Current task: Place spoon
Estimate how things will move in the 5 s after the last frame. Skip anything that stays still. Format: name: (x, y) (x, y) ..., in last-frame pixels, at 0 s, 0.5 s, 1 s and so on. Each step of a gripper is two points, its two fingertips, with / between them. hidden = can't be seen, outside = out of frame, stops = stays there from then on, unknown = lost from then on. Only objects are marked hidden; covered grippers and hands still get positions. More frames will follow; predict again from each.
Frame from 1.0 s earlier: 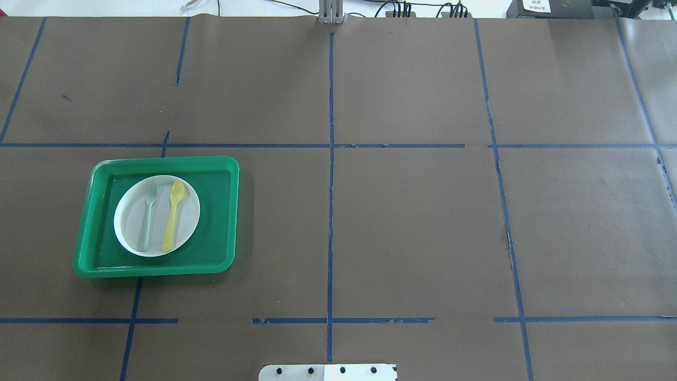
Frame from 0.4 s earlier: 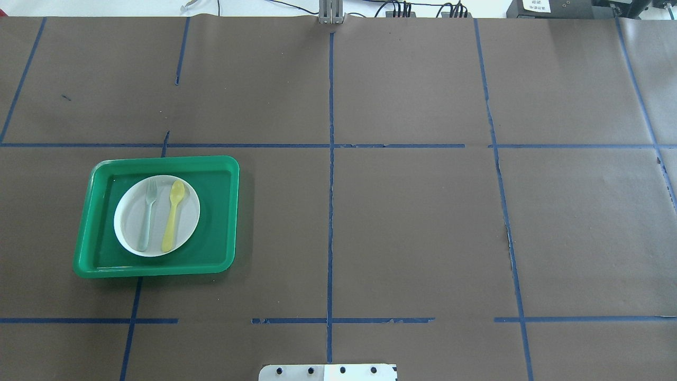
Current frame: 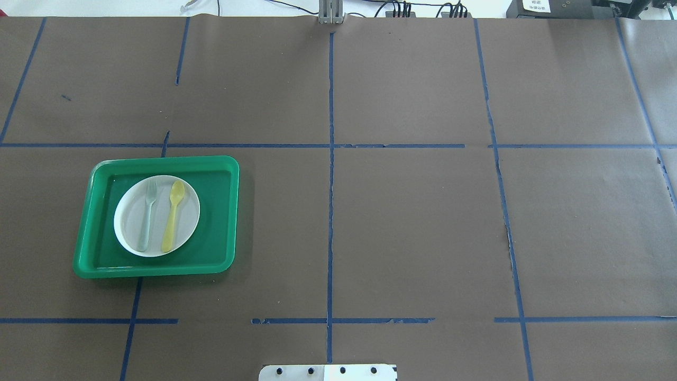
yellow plastic spoon: (172, 215) (172, 215) (172, 215) (172, 215) (172, 215) (172, 215) (172, 215) (171, 216) (168, 211) (184, 204) (206, 206)
robot's left gripper: outside (58, 151)/(99, 156) (121, 185)/(160, 186) (149, 204)/(186, 205) (158, 209)/(189, 210) (168, 211)/(183, 211) (168, 211)/(183, 212) (170, 212)/(181, 212) (170, 209)/(176, 209) (180, 199)/(186, 199) (209, 205)/(215, 205)

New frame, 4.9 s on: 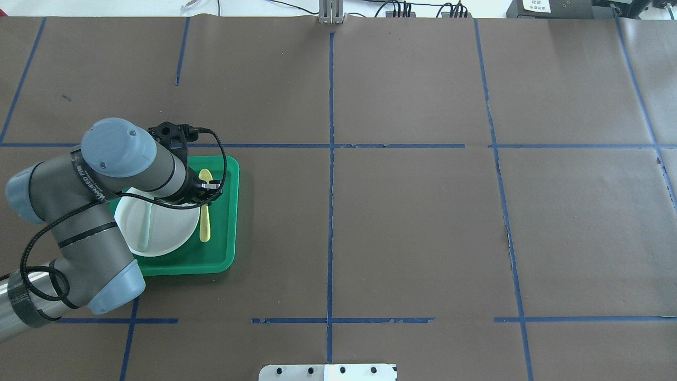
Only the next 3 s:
robot's left gripper: (206, 202)/(212, 202) (197, 206)/(224, 204) (152, 188)/(192, 188) (11, 145)/(51, 157) outside outside outside

